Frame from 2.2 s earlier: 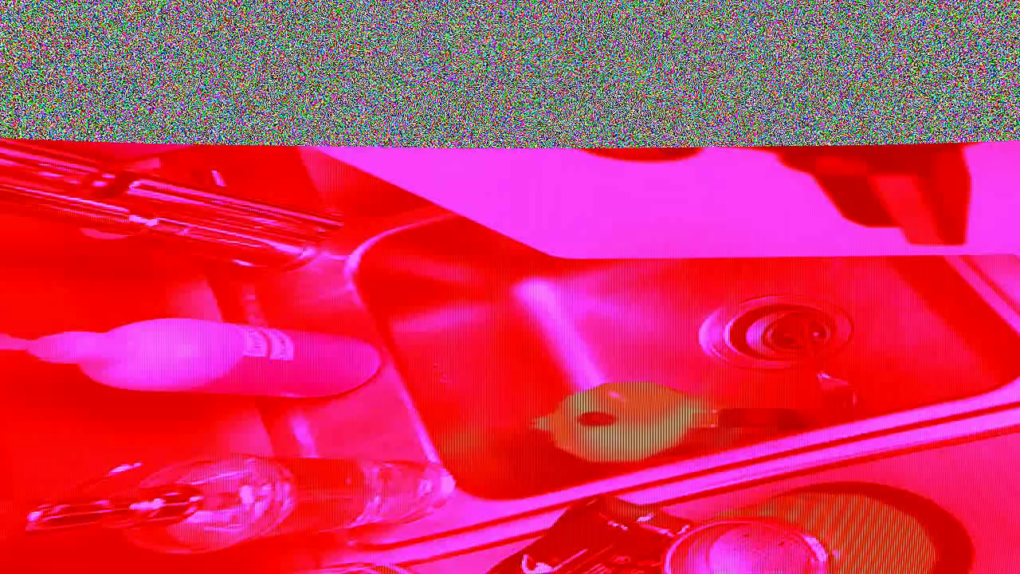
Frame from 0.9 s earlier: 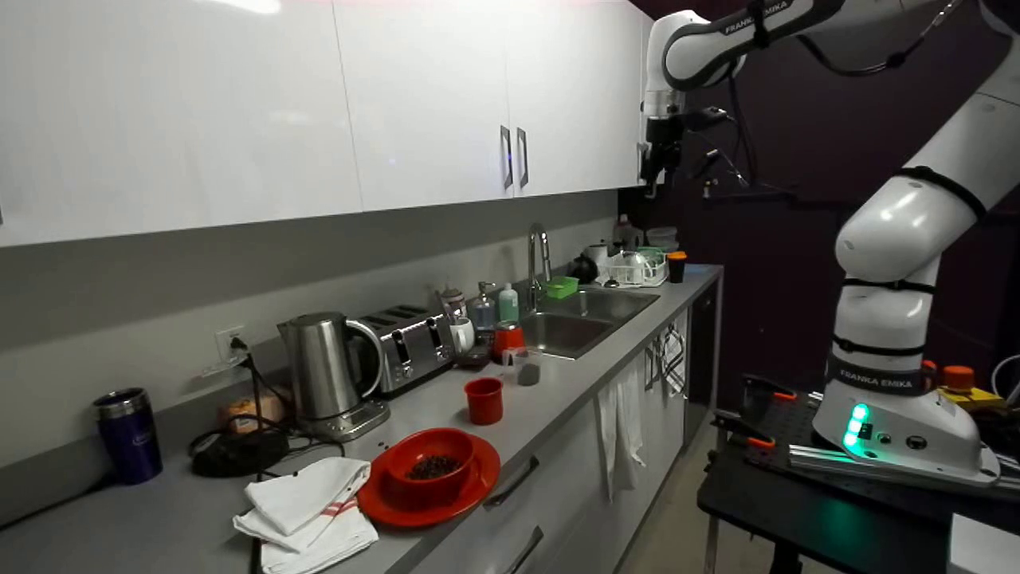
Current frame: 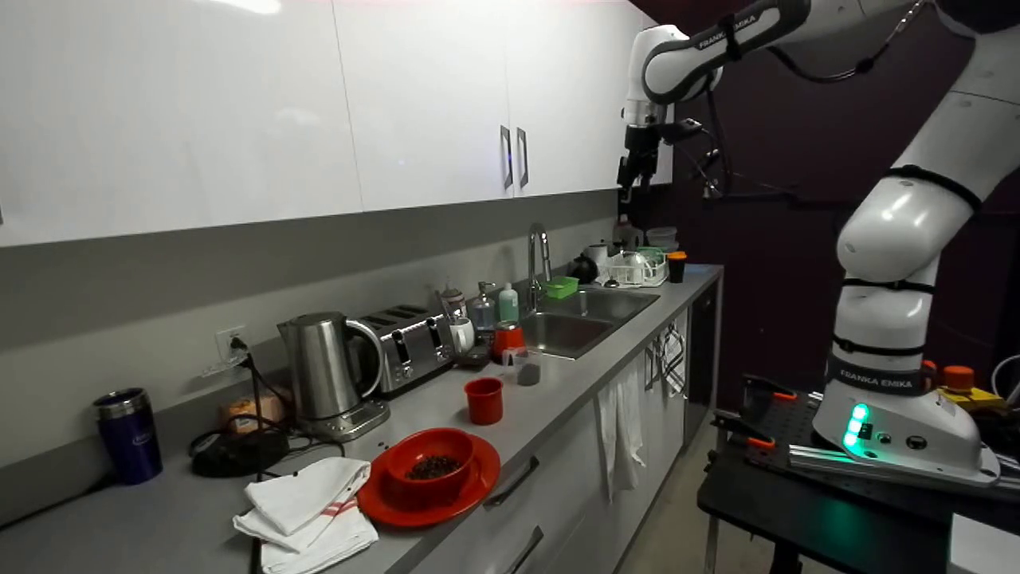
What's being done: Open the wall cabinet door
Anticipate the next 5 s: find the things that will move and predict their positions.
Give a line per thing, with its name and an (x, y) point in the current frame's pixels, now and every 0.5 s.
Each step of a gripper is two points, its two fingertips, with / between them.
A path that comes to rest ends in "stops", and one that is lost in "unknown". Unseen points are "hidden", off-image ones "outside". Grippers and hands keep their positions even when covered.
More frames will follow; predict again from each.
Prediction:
gripper: (639, 191)/(622, 200) (601, 181)/(583, 189) (572, 179)/(553, 184) (555, 169)/(536, 171) (547, 158)/(528, 159) (538, 157)/(520, 157) (531, 158)/(512, 158) (530, 158)/(512, 157) (530, 160)/(512, 159) stops

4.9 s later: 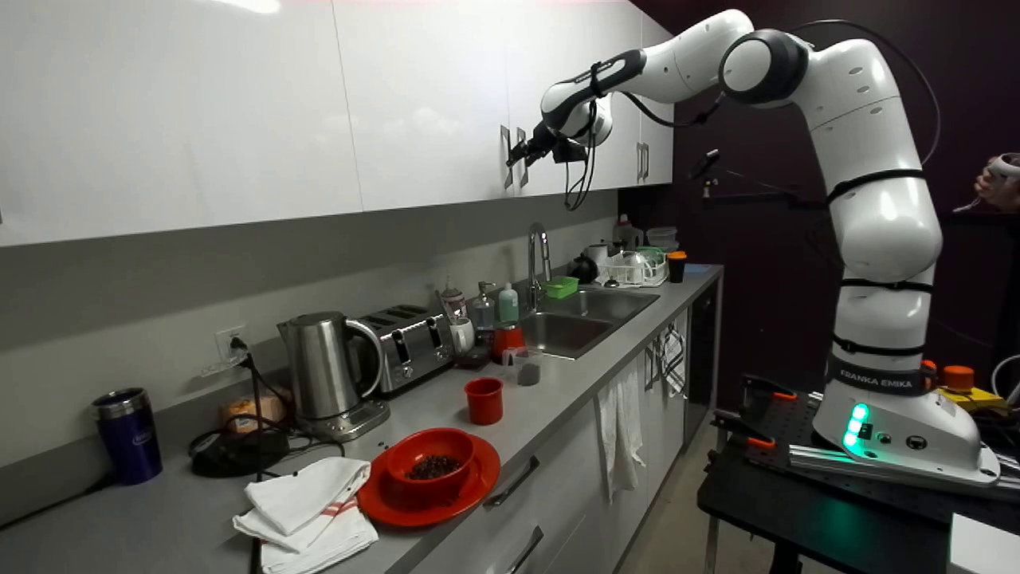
white wall cabinet door: (427, 99) (427, 99) (427, 99) (428, 99) (428, 99) (431, 99) (435, 99) (439, 99) (443, 99) stops
gripper: (527, 163)/(508, 165) (518, 166)/(508, 167) (511, 167)/(508, 168) (512, 167)/(508, 168) (513, 167)/(510, 167) (521, 166)/(518, 167) (528, 166)/(525, 166) (533, 165)/(530, 166) (539, 164)/(537, 165) (547, 163)/(544, 164) (554, 162)/(551, 163)

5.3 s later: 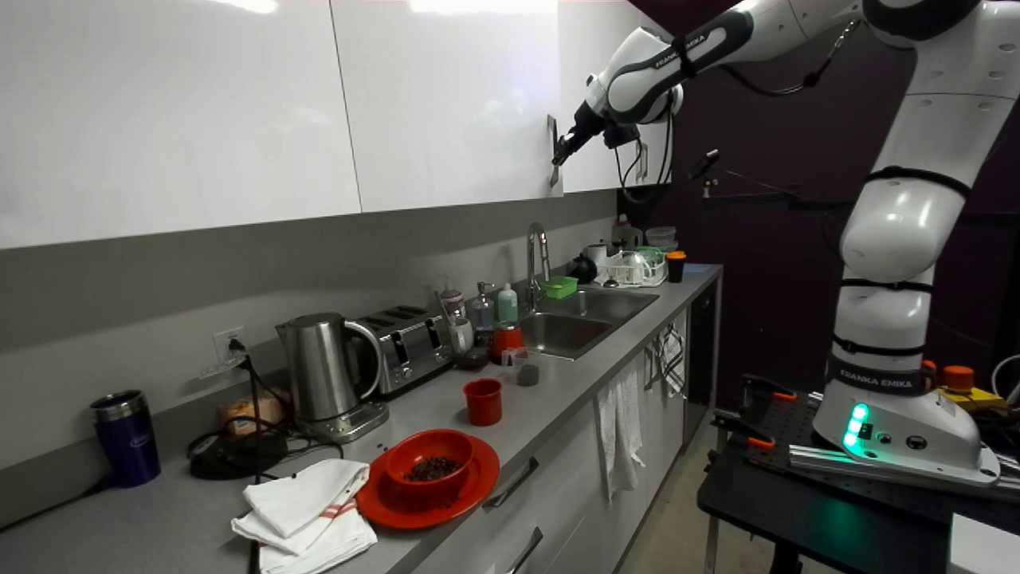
gripper: (557, 162)/(554, 163) (561, 161)/(558, 162) (566, 160)/(563, 161) (569, 159)/(565, 161) (573, 174)/(563, 182) (563, 210)/(553, 232) (550, 242)/(555, 266) (555, 249)/(567, 269) (564, 237)/(575, 252) (564, 234)/(575, 249) (559, 243)/(576, 256)

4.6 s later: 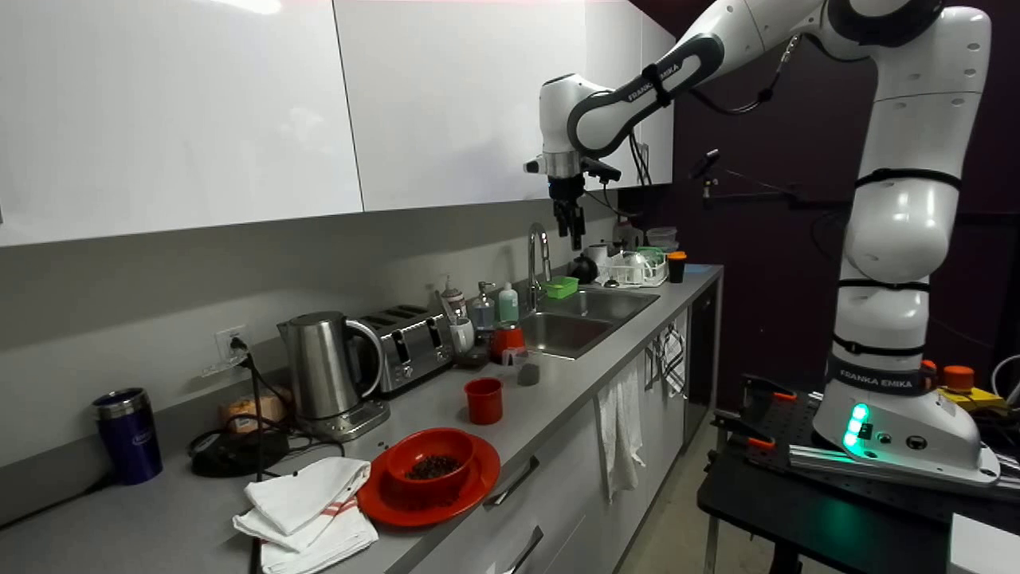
gripper: (563, 236)/(575, 250) (558, 244)/(576, 258) (563, 242)/(584, 255) (564, 244)/(584, 256) (574, 247)/(596, 259) (598, 234)/(620, 247) (622, 219)/(641, 230) (627, 205)/(639, 211) (618, 191)/(621, 191) (617, 175)/(615, 170) (615, 166)/(612, 158)

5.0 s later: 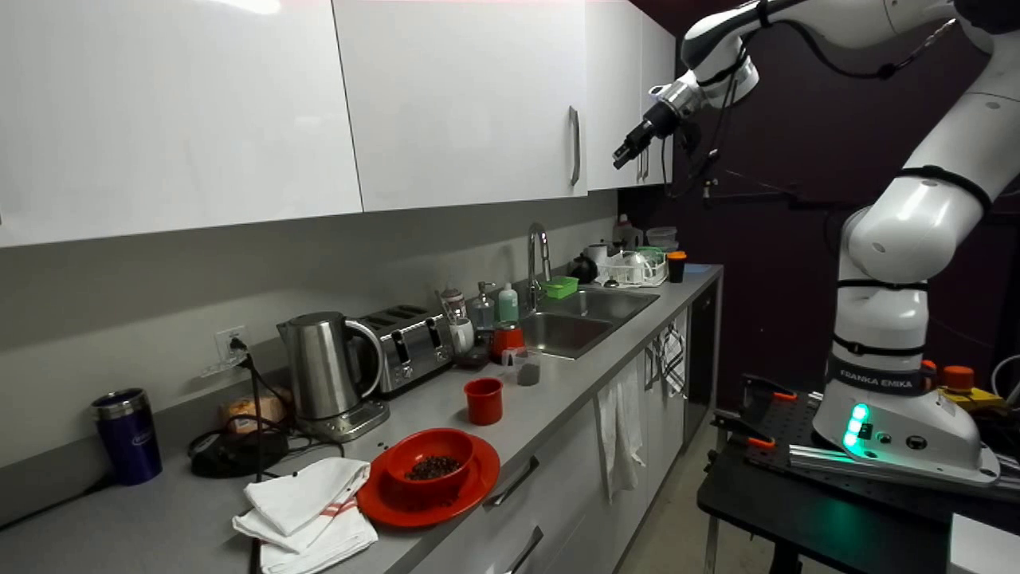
gripper: (615, 166)/(612, 158) (607, 162)/(601, 150) (596, 157)/(592, 139) (593, 156)/(595, 133) (584, 163)/(588, 140) (571, 172)/(575, 149) (567, 178)/(572, 157) (572, 186)/(580, 169) (581, 190)/(594, 178) (588, 195)/(606, 185) (594, 199)/(619, 193)

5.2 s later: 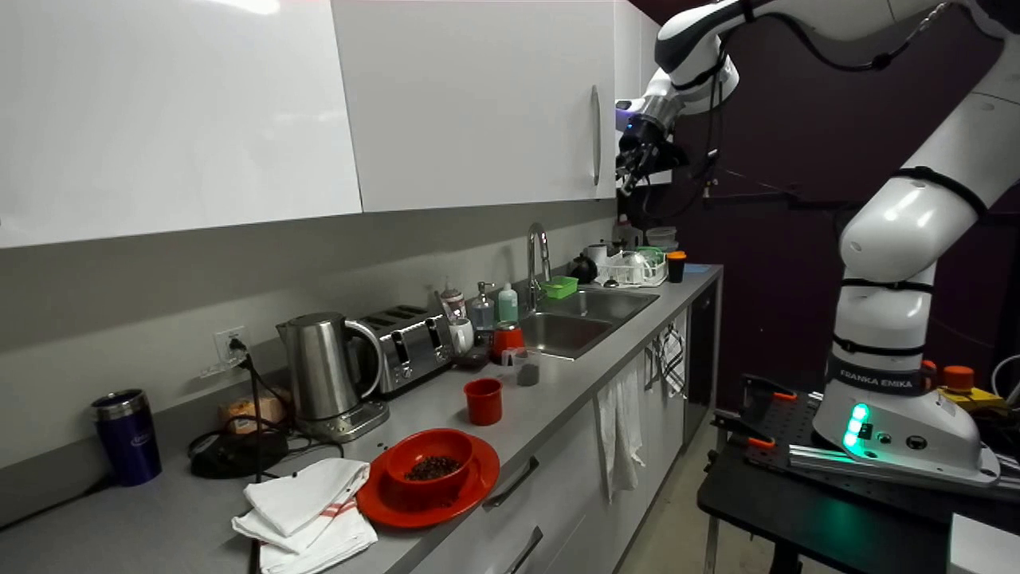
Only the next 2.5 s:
gripper: (595, 203)/(622, 198) (581, 240)/(615, 239) (575, 254)/(609, 254) (571, 267)/(601, 268) (565, 273)/(590, 275) (564, 273)/(589, 275)

